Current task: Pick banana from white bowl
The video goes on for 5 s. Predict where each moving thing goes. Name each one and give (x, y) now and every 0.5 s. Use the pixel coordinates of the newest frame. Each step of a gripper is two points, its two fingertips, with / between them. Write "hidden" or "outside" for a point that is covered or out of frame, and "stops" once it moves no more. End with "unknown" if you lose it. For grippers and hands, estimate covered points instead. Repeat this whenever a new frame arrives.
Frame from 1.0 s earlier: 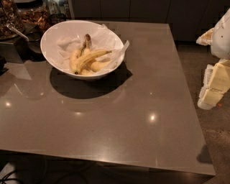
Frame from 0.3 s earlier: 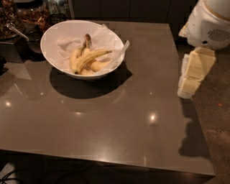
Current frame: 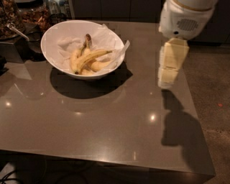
white robot gripper with beige fingers: (164, 87)/(160, 29) (143, 75)/(139, 24) (133, 69)/(130, 22) (117, 63)/(112, 24) (101, 57)/(95, 26) (96, 59)/(88, 31) (91, 60)/(82, 37) (90, 64)/(81, 44) (91, 65)/(81, 47) (93, 65)/(81, 49) (94, 63)/(81, 50)

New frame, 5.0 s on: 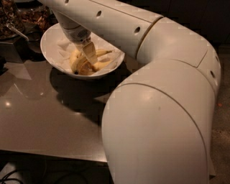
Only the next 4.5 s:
yellow banana: (91, 57) (91, 57) (91, 57) (91, 57) (92, 58) (93, 58) (98, 57) (103, 55) (106, 51) (112, 56)
white robot gripper with beige fingers: (94, 63)/(81, 50) (94, 64)/(80, 51) (92, 68)/(78, 56) (91, 69)/(78, 58) (88, 67)/(79, 60) (88, 66)/(81, 59) (92, 65)/(86, 56) (96, 62)/(91, 52) (98, 58)/(95, 48) (104, 63)/(102, 51)

